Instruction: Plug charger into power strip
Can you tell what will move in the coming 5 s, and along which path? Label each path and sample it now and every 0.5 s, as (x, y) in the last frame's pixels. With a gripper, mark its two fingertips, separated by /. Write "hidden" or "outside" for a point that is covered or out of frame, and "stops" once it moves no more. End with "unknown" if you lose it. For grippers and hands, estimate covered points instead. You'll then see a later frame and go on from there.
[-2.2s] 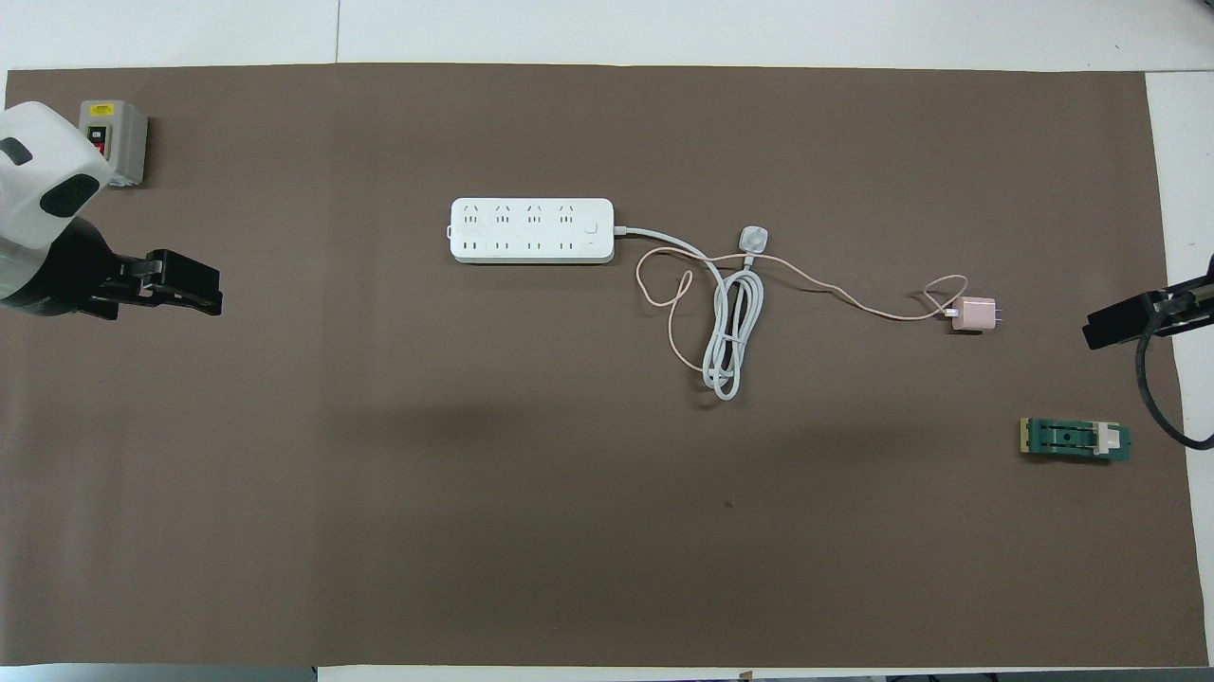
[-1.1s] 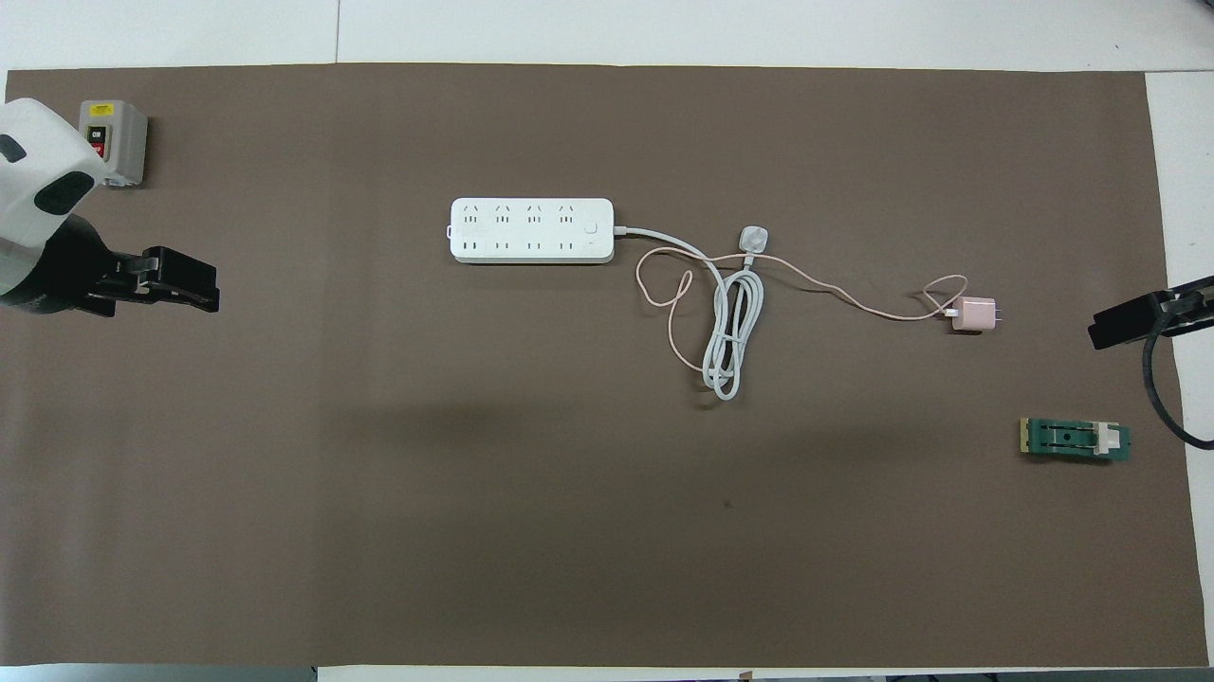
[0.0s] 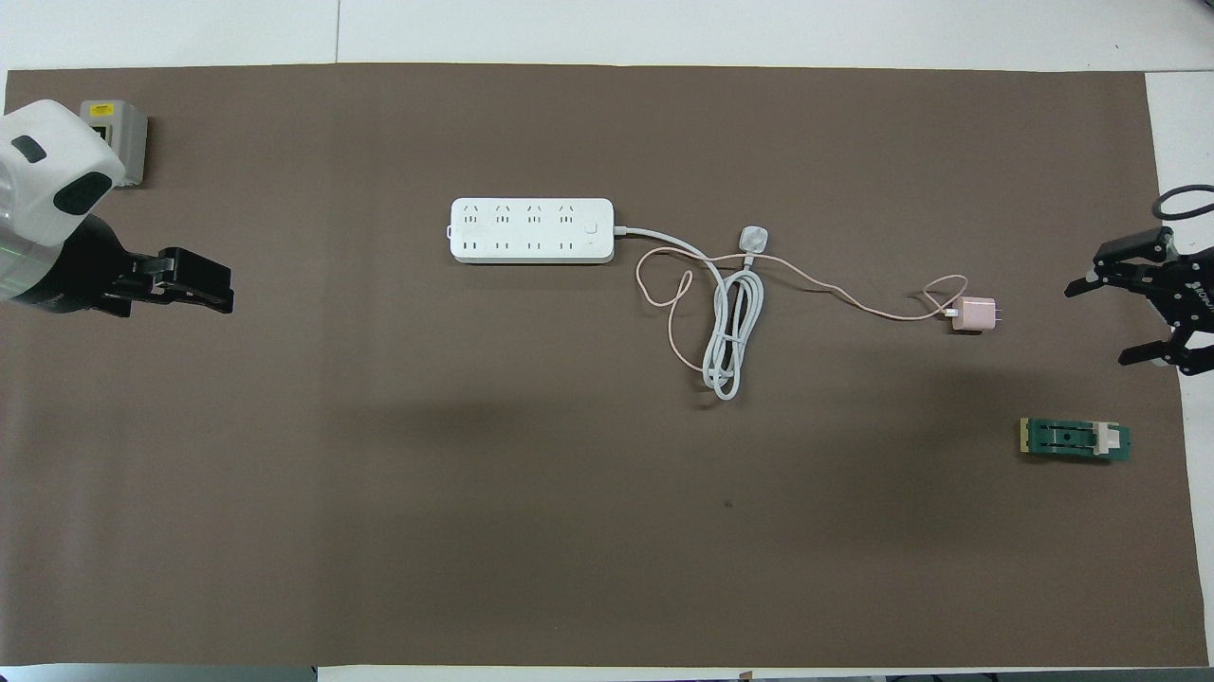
pink charger with cable: (975, 314) (975, 314) (975, 314) (975, 314) (975, 314) (974, 315) (967, 328) (966, 326) (954, 310) (915, 284) (830, 267)
robot's left gripper: (222, 300)/(126, 305) (260, 295)/(172, 303) (334, 257)/(270, 280) (416, 243)/(377, 285) (471, 228)/(451, 275) (468, 220)/(475, 262) (475, 244)/(497, 275) (501, 290)/(516, 321) (524, 281)/(536, 314) (527, 261)/(540, 288) (529, 260)/(541, 281)
robot's right gripper: (1126, 354)/(1073, 293) (1071, 356)/(1044, 287) (1020, 347)/(1007, 278) (1005, 348)/(994, 282) (991, 357)/(980, 293) (988, 355)/(978, 296) (976, 334)/(972, 310) (975, 335)/(971, 311) (965, 315)/(959, 289) (926, 291)/(919, 263) (843, 276)/(836, 247)

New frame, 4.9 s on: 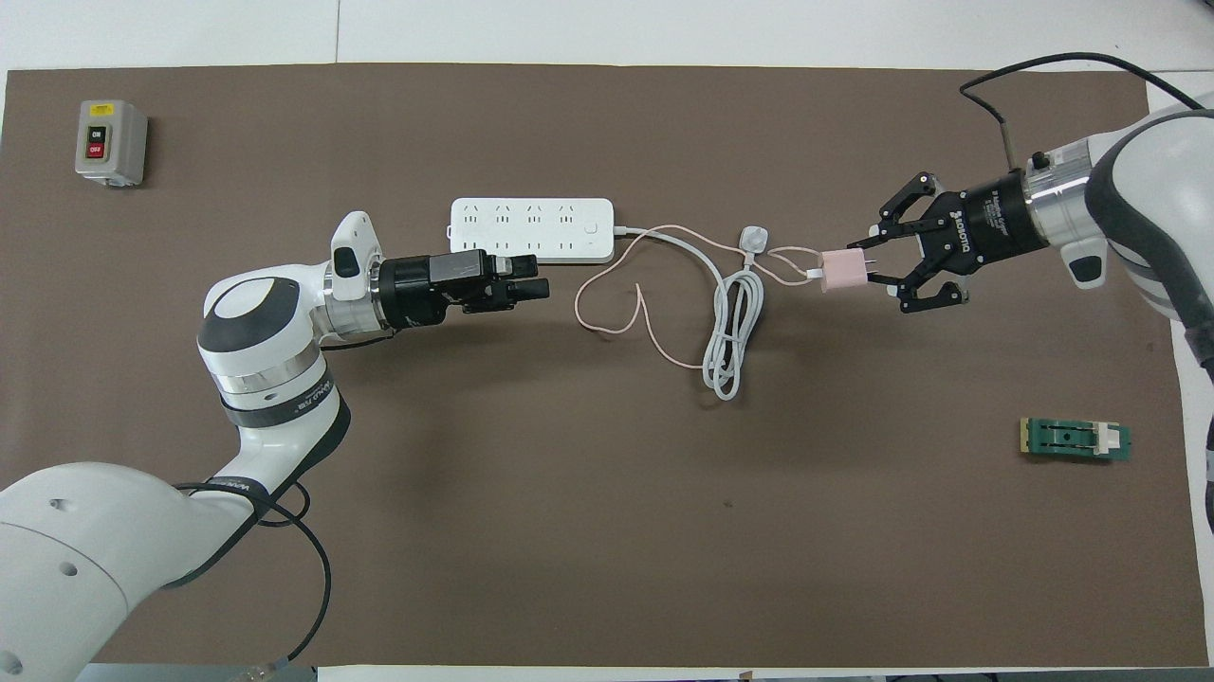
pink charger with cable: (844, 269) (742, 254) (660, 255) (630, 261) (613, 273) (597, 276) stops
robot's left gripper: (533, 262)/(545, 283) (527, 259)/(538, 279) (516, 252)/(527, 272) (528, 259)/(537, 278) (535, 262)/(542, 280) (542, 266)/(549, 283) (560, 275)/(565, 292) (565, 275)/(570, 291) (572, 274)/(579, 290) (577, 271)/(584, 287) (581, 271)/(588, 287)
robot's right gripper: (855, 279)/(848, 250) (762, 267)/(757, 238) (675, 266)/(674, 236) (651, 277)/(648, 246) (634, 284)/(630, 253) (618, 285)/(614, 254) stops

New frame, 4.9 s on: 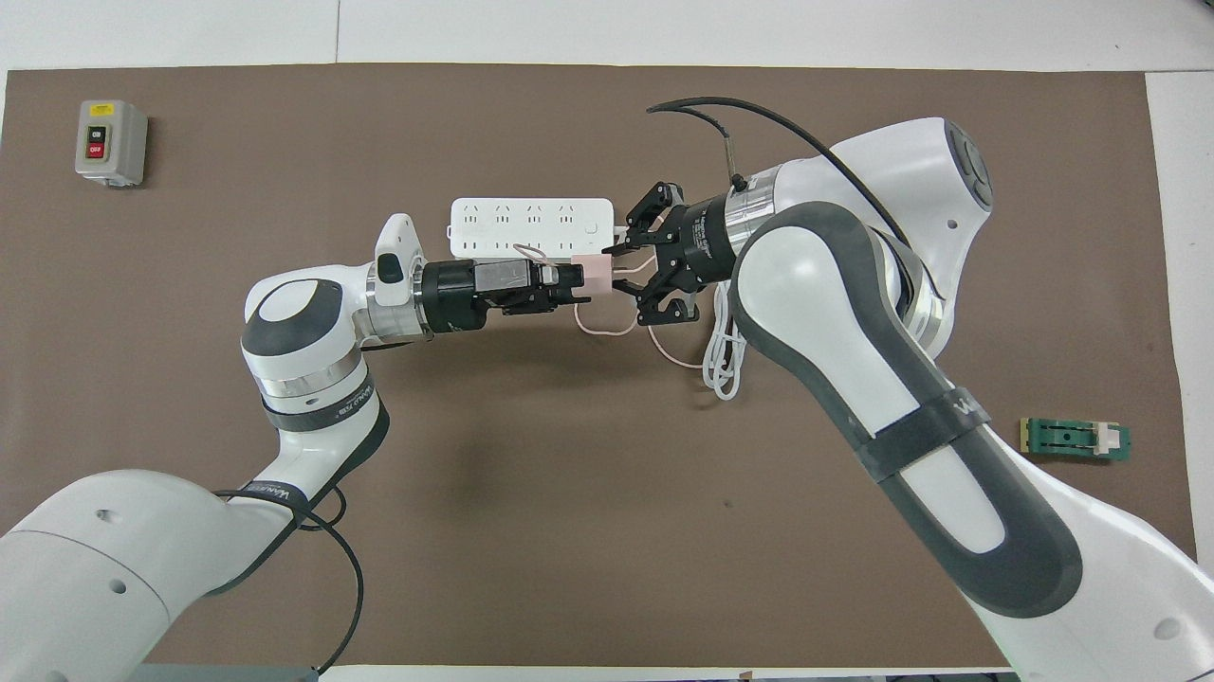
pink charger with cable: (592, 275) (591, 274) (590, 273) (587, 272) (570, 273) (514, 266) (381, 296) (158, 355) (60, 346) (96, 328) (148, 290)
robot's left gripper: (580, 271)/(587, 288) (595, 272)/(597, 278) (593, 271)/(595, 277) (590, 270)/(592, 275) (575, 272)/(574, 275) (521, 269)/(514, 273) (415, 293)/(399, 299) (147, 367)/(130, 372) (47, 346)/(24, 349) (110, 323)/(82, 336) (157, 270)/(133, 293)
robot's right gripper: (614, 286)/(610, 255) (614, 285)/(610, 254) (619, 291)/(613, 244) (652, 299)/(643, 220) (744, 295)/(731, 215) (830, 311)/(805, 232) (916, 328)/(872, 254) (991, 340)/(926, 276) (1059, 335)/(973, 299) (1103, 310)/(1008, 306) (1152, 294)/(1049, 305)

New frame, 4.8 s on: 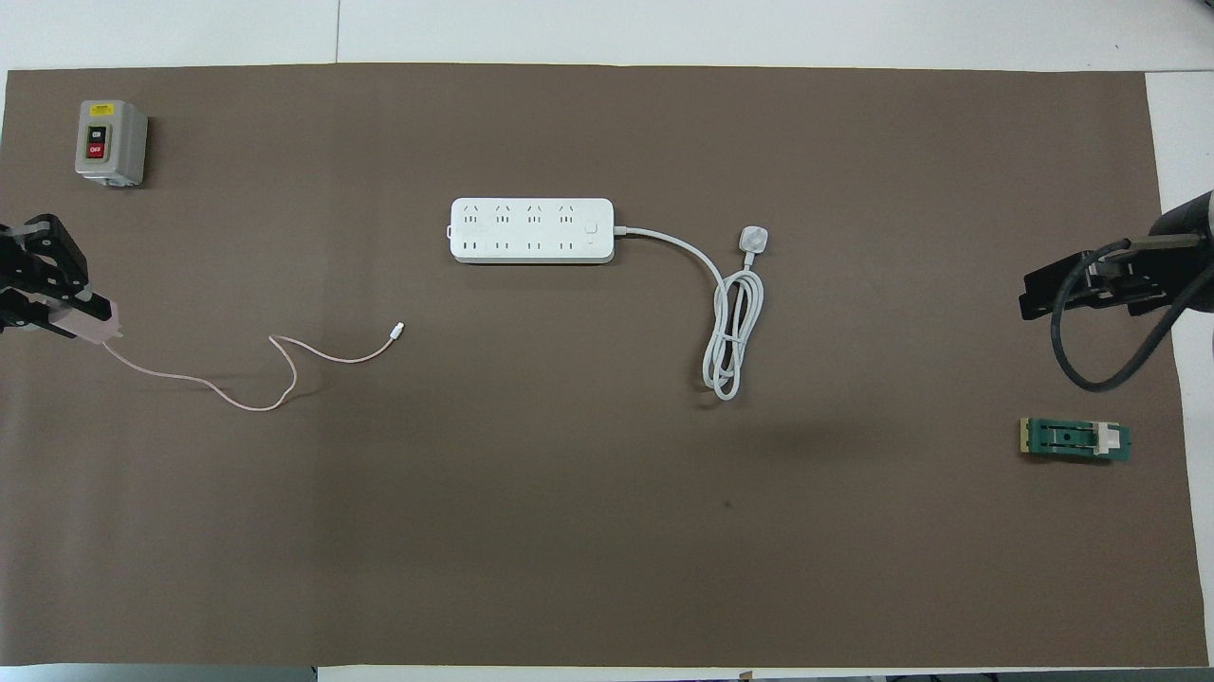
pink charger with cable: (85, 318) (235, 252) (355, 229) (419, 243) (441, 248) (454, 249) (463, 246) stops
robot's left gripper: (101, 310)/(73, 327) (262, 236)/(246, 262) (365, 224)/(360, 249) (426, 230)/(424, 254) (440, 241)/(439, 264) (461, 237)/(460, 260) (466, 232)/(464, 255) stops
robot's right gripper: (1132, 302)/(1031, 306) (1178, 296)/(1069, 308) (1191, 311)/(1080, 324) (1188, 315)/(1078, 326) (1192, 316)/(1082, 327) (1196, 317)/(1086, 327) (1201, 317)/(1091, 326) stops

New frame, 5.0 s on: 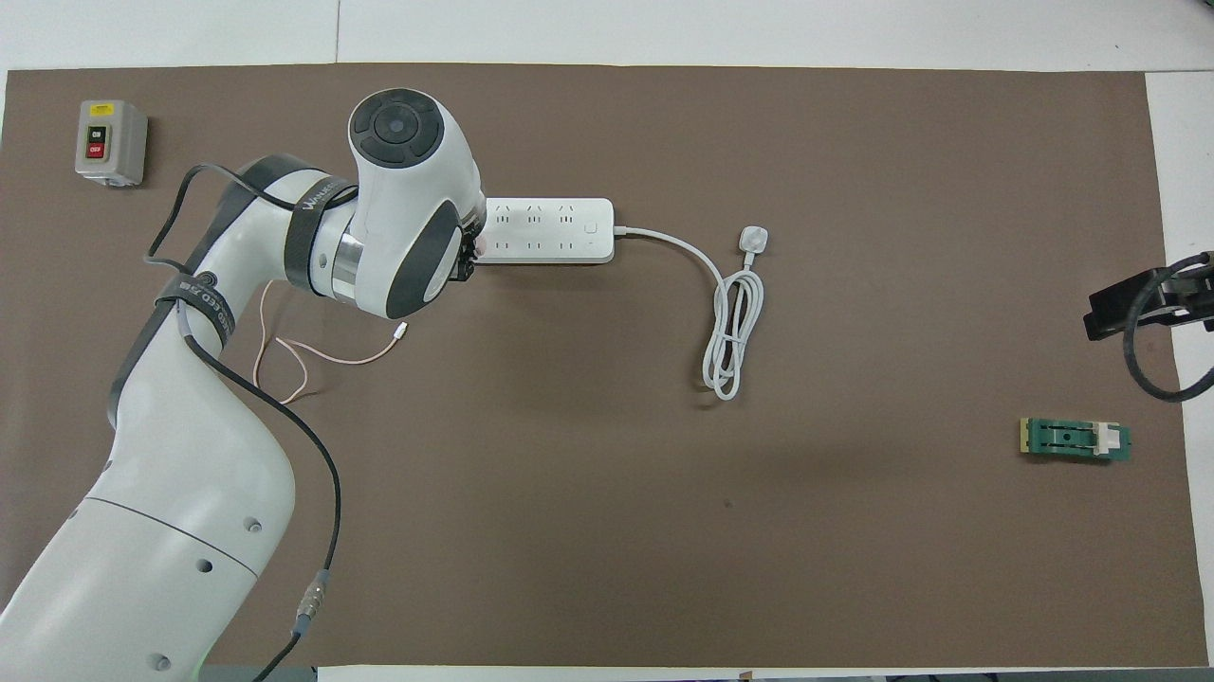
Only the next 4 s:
robot's left gripper: (471, 227)/(469, 252) (428, 154)/(425, 228) (350, 169)/(298, 235) (214, 217)/(122, 247) (191, 295)/(95, 300) (204, 360)/(110, 365) (191, 342)/(95, 347) (197, 340)/(102, 341) (201, 325)/(105, 328)

